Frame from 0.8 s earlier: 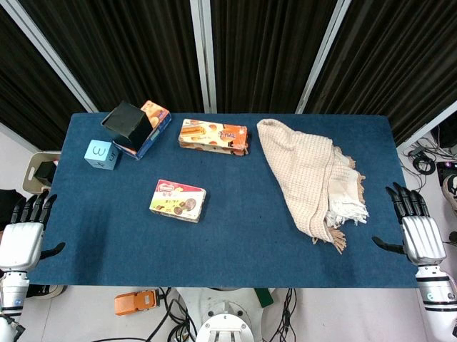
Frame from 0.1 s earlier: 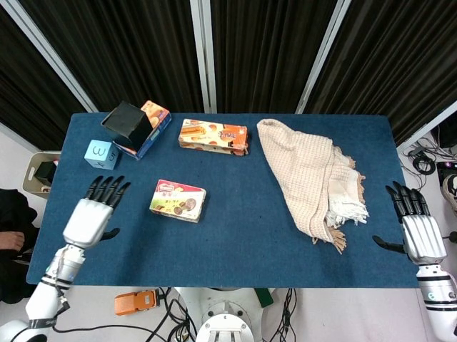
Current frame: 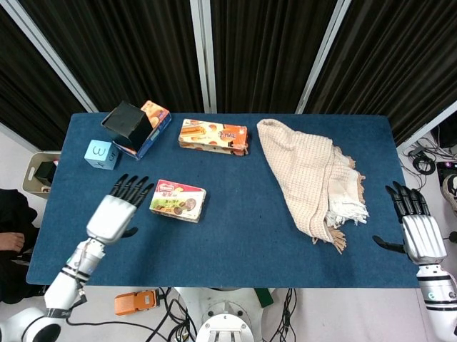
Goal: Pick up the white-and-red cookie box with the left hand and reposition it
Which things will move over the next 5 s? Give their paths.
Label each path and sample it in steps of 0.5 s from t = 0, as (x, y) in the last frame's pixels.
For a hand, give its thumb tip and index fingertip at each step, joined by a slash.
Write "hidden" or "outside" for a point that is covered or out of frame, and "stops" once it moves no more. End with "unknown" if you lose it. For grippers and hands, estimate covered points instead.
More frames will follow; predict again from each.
white-and-red cookie box: (178, 201) (178, 201) (178, 201) (183, 200) (196, 197) (204, 194) (198, 191) (188, 189) stops
left robot hand: (137, 229)/(154, 184) (176, 228)/(197, 186) (187, 221)/(203, 183) (192, 218)/(202, 180) (204, 213)/(204, 173) (210, 208)/(204, 169) (202, 207)/(196, 165) (189, 209)/(188, 162) (180, 209)/(183, 160) (175, 205)/(184, 157) (181, 204)/(188, 157)
right robot hand: (373, 237)/(386, 186) (375, 237)/(389, 187) (378, 238)/(393, 188) (379, 239)/(394, 189) (380, 239)/(395, 190) (381, 240)/(397, 190) (383, 241)/(399, 191) (383, 241)/(400, 191) stops

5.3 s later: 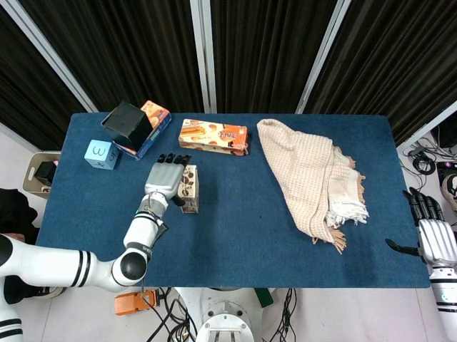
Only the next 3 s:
white-and-red cookie box: (188, 189) (190, 187) (205, 185) (208, 190) (203, 191) stops
left robot hand: (185, 203)/(191, 156) (187, 198)/(189, 159) (197, 197)/(197, 158) (195, 203)/(197, 164) (179, 204)/(181, 161) (154, 202)/(154, 153) (98, 222)/(90, 174)

